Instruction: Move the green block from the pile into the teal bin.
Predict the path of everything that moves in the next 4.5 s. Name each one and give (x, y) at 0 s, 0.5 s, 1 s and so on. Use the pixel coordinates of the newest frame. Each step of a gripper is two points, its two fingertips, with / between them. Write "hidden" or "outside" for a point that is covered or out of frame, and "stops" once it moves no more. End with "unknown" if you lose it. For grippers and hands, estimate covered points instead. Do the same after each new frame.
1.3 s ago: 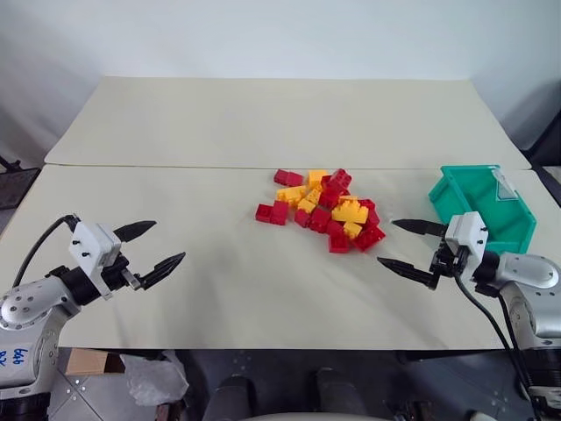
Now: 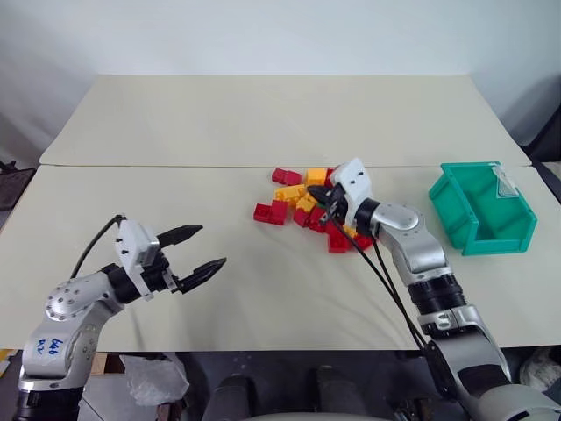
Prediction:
green block: hidden (325, 203) (325, 203) (321, 203) (319, 201) (317, 202) (318, 203) (323, 197) (404, 171) (477, 177)
small red block: (338, 177) (329, 134) (331, 133) (325, 133) (330, 133) stops
small red block: (331, 182) (359, 176) (349, 165) (344, 164) (347, 165) stops
small red block: (302, 218) (302, 218) (302, 218) (296, 216) (299, 217) (295, 222) (291, 225) stops
stepped red block: (318, 219) (318, 219) (318, 219) (313, 218) (315, 220) (313, 225) stops
left gripper: (203, 226)/(227, 259) (246, 209)/(266, 244) (219, 215)/(240, 246) (207, 218)/(229, 249) (216, 216)/(237, 248) (220, 216)/(241, 248) (221, 215)/(242, 248) (225, 214)/(245, 246) (243, 205)/(262, 240) (268, 195)/(284, 236)
right gripper: (309, 187)/(307, 189) (352, 178)/(351, 181) (382, 186)/(380, 189) (401, 200)/(400, 203) (348, 195)/(340, 207) (325, 193)/(312, 215) (321, 194)/(305, 216) (327, 190)/(311, 207) (409, 168)/(390, 180) (481, 173)/(461, 182)

